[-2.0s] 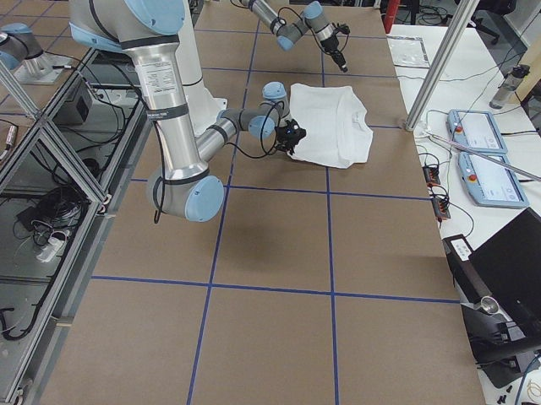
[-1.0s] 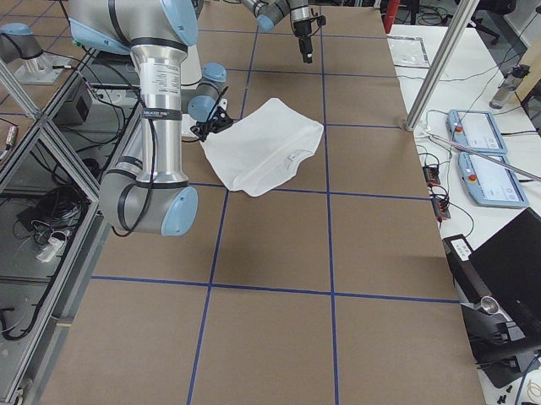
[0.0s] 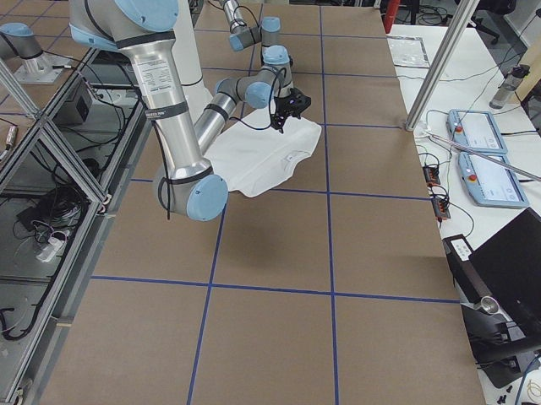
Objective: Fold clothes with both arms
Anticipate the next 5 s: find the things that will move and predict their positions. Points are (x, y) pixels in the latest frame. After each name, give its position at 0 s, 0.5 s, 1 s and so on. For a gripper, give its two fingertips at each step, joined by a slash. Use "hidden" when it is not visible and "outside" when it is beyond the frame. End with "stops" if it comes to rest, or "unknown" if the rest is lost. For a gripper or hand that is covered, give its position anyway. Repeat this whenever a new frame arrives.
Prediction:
white shirt: (262, 148) (262, 148) (268, 146) (286, 139) (304, 132) (306, 132) stops
robot's left gripper: (267, 94)/(272, 99) (265, 102)/(269, 106) (275, 102)/(275, 102) (304, 97)/(304, 97) (349, 99)/(349, 99) (359, 96)/(362, 98) (353, 79)/(356, 81) (351, 75)/(355, 77) stops
robot's right gripper: (296, 120)/(280, 133) (307, 128)/(292, 141) (307, 132)/(292, 145) (307, 133)/(292, 146) (304, 133)/(290, 145) (297, 129)/(284, 142) (273, 128)/(266, 142) (260, 129)/(259, 140) (256, 134)/(258, 144) (261, 143)/(265, 153) (260, 147)/(264, 157)

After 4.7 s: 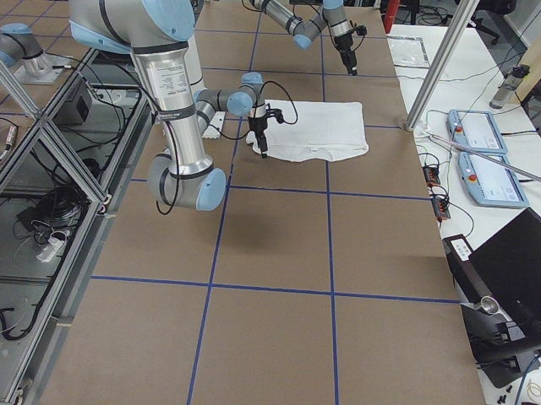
robot's left gripper: (351, 75)/(355, 76) (350, 74)/(354, 76) (350, 74)/(354, 76) (349, 74)/(353, 75) (348, 74)/(352, 75) (348, 74)/(351, 75) (347, 74)/(351, 75) (347, 73)/(351, 75) (346, 73)/(350, 74) (325, 83)/(330, 83) (285, 90)/(291, 92)
robot's right gripper: (261, 148)/(265, 158) (262, 143)/(263, 154) (264, 132)/(255, 144) (263, 132)/(247, 141) (262, 135)/(246, 144) (263, 136)/(248, 144) (263, 137)/(249, 144) (262, 139)/(253, 144) (258, 142)/(258, 142) (258, 139)/(257, 139) (258, 135)/(257, 135)

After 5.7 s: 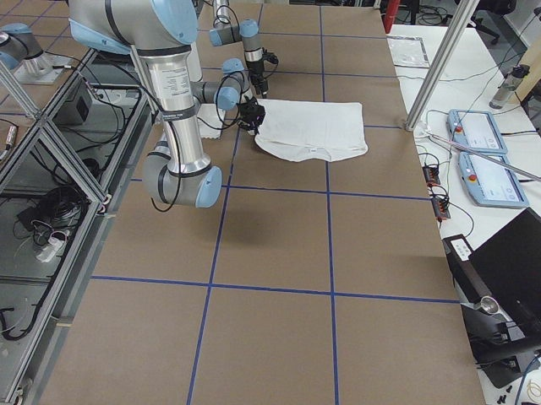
white shirt: (309, 131) (309, 131) (309, 131) (309, 131) (304, 130) (295, 128) (293, 128) (303, 131) (311, 132) (316, 132) (319, 133)
robot's left gripper: (259, 96)/(265, 100) (257, 99)/(262, 102) (255, 102)/(259, 105) (256, 104)/(257, 105) (254, 101)/(254, 101) (249, 90)/(249, 90) (266, 78)/(266, 78) (300, 86)/(300, 86) (324, 94)/(324, 94) (348, 93)/(350, 95) (349, 87)/(353, 90)
robot's right gripper: (258, 134)/(257, 135) (257, 133)/(256, 134) (257, 132)/(256, 132) (256, 131)/(256, 132) (252, 131)/(251, 131) (236, 125)/(236, 126) (254, 119)/(253, 119) (291, 124)/(291, 124) (323, 132)/(323, 133) (355, 140)/(350, 146) (371, 148)/(363, 162)

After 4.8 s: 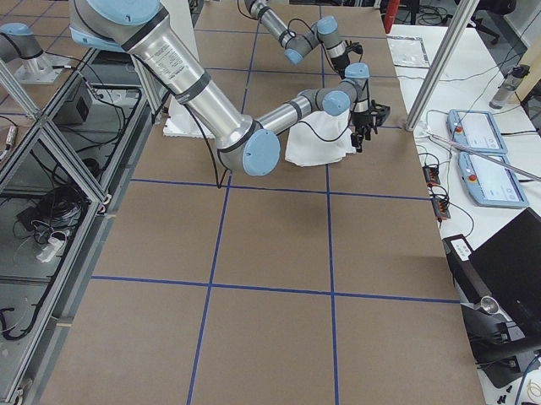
robot's left gripper: (350, 89)/(354, 92) (343, 74)/(344, 77) (337, 34)/(334, 40) outside/(318, 6) outside outside outside outside stops
robot's right gripper: (368, 141)/(360, 153) (371, 167)/(366, 184) (351, 214)/(352, 237) (316, 250)/(317, 278) (309, 253)/(309, 282) (307, 248)/(308, 275) (308, 247)/(310, 275) (308, 246)/(309, 274) stops

